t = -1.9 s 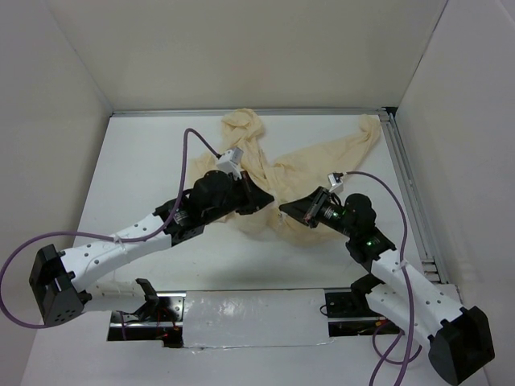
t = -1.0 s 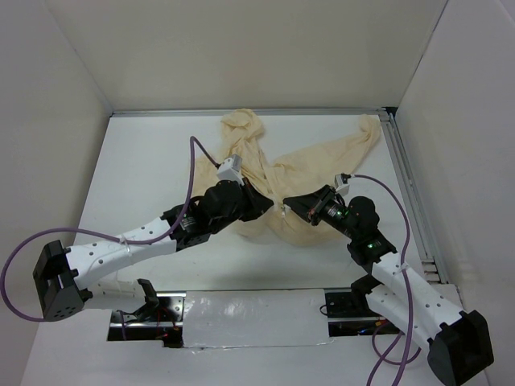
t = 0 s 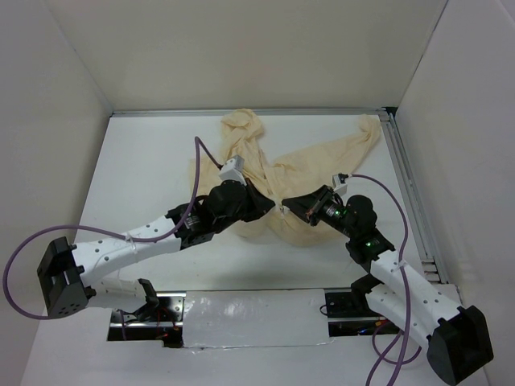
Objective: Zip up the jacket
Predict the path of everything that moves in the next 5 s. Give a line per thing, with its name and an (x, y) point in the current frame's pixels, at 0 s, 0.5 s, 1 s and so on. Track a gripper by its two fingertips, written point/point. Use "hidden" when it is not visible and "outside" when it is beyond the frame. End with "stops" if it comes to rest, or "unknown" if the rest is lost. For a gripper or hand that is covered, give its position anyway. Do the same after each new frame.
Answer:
robot's left gripper: (273, 202)/(273, 202) (273, 201)/(273, 201) (272, 201)/(272, 201) (274, 203)/(274, 203) (278, 202)/(278, 202) (280, 205)/(282, 205) (281, 208)/(285, 208) (285, 211)/(285, 211) (285, 215)/(285, 215) (284, 216)/(284, 216) (271, 203)/(271, 203)
robot's right gripper: (283, 200)/(283, 200) (283, 201)/(283, 201) (282, 202)/(282, 202) (281, 200)/(281, 200) (285, 197)/(285, 197) (286, 198)/(286, 198) (286, 199)/(286, 199) (285, 200)/(285, 200) (286, 200)/(286, 200) (288, 201)/(289, 204) (287, 220)/(299, 223)

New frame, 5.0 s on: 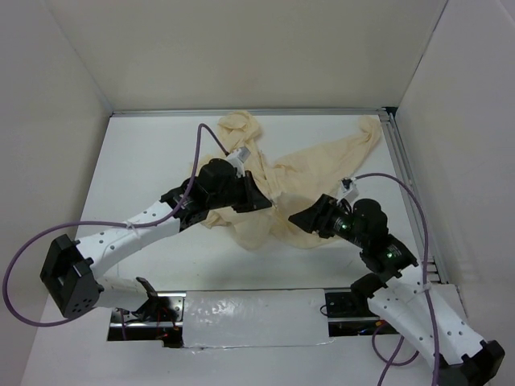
robot's left gripper: (271, 203)/(271, 203) (271, 207)/(271, 207) (271, 209)/(271, 209) (270, 208)/(270, 208) (278, 214)/(278, 214) (275, 223)/(275, 223) (270, 218)/(270, 218) (275, 216)/(275, 216) (263, 216)/(276, 225) (262, 205)/(278, 216) (269, 198)/(286, 211)
robot's right gripper: (289, 217)/(300, 221) (277, 230)/(293, 227) (270, 219)/(282, 215) (277, 220)/(277, 220) (283, 200)/(283, 200) (277, 203)/(277, 203) (275, 211)/(275, 211) (277, 199)/(277, 199) (277, 189)/(277, 189) (280, 194)/(280, 194) (284, 192)/(284, 192)

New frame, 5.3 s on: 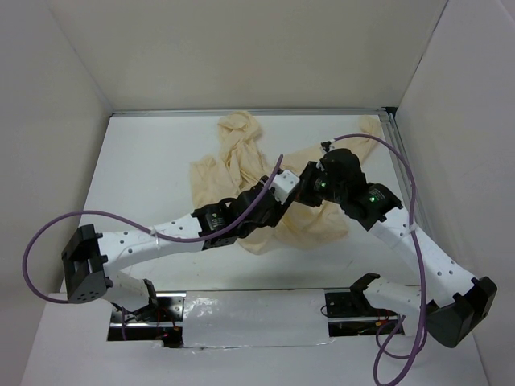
cream jacket: (282, 184) (282, 184) (282, 184) (282, 184) (282, 183) (282, 183) (282, 183) (282, 183) (284, 186) (292, 192) (300, 197)
robot's left gripper: (274, 195)/(285, 204) (281, 198)/(281, 198) (278, 202)/(278, 202) (271, 216)/(271, 216) (268, 214)/(280, 230) (273, 194)/(292, 212) (280, 187)/(292, 198) (285, 189)/(285, 189) (283, 200)/(283, 200) (267, 206)/(267, 206) (251, 244)/(253, 246)
robot's right gripper: (283, 193)/(283, 193) (282, 193)/(282, 193) (276, 192)/(276, 192) (284, 171)/(284, 171) (285, 166)/(285, 166) (287, 180)/(287, 180) (286, 181)/(286, 181) (287, 181)/(287, 181) (290, 174)/(290, 174) (295, 132)/(295, 132) (309, 105)/(310, 106)

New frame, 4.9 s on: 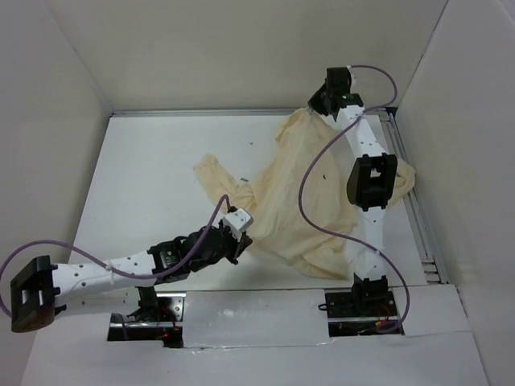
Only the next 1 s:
robot's left gripper: (252, 241)/(252, 241) (235, 248)/(255, 260) (183, 173)/(204, 168)
robot's right gripper: (311, 104)/(311, 104) (321, 89)/(339, 104) (369, 145)/(388, 164)

